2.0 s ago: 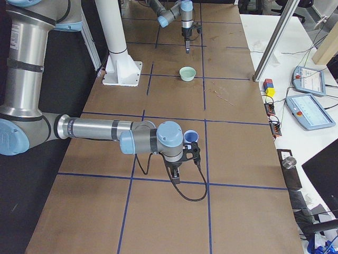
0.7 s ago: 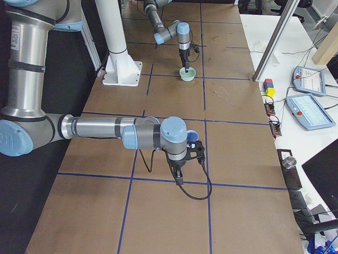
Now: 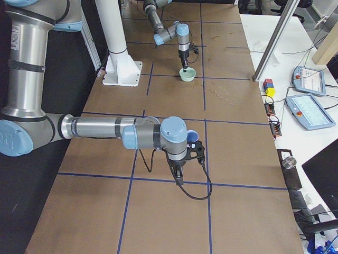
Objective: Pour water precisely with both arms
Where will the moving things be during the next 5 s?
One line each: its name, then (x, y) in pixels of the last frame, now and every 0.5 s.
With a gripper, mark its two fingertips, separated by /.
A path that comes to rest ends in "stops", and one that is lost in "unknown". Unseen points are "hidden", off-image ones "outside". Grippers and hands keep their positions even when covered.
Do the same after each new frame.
light green bowl: (187, 74) (190, 66) (192, 59) (195, 44) (197, 27) (192, 22) (188, 20) (188, 23) (188, 27) (188, 29) (187, 30)
robot's left gripper: (185, 73)/(186, 74) (186, 72)/(187, 72) (190, 62)/(190, 62) (195, 45)/(195, 45) (198, 28)/(198, 28) (192, 19)/(192, 19) (189, 20)/(189, 20) (190, 23)/(190, 23) (189, 28)/(189, 28) (187, 30)/(187, 30) (187, 31)/(187, 31)

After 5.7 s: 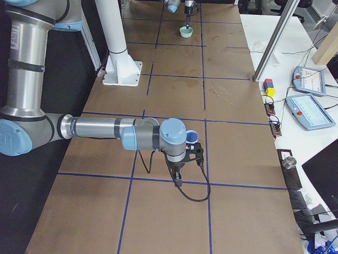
robot's left gripper: (188, 28)/(188, 30) (192, 21)/(190, 24) (194, 8)/(192, 12) outside outside outside outside stops
robot's right gripper: (176, 164)/(178, 183) (176, 164)/(178, 183) (176, 164)/(178, 183) (176, 163)/(178, 182) (176, 161)/(179, 180) (174, 163)/(175, 182) (166, 165)/(167, 184) stops

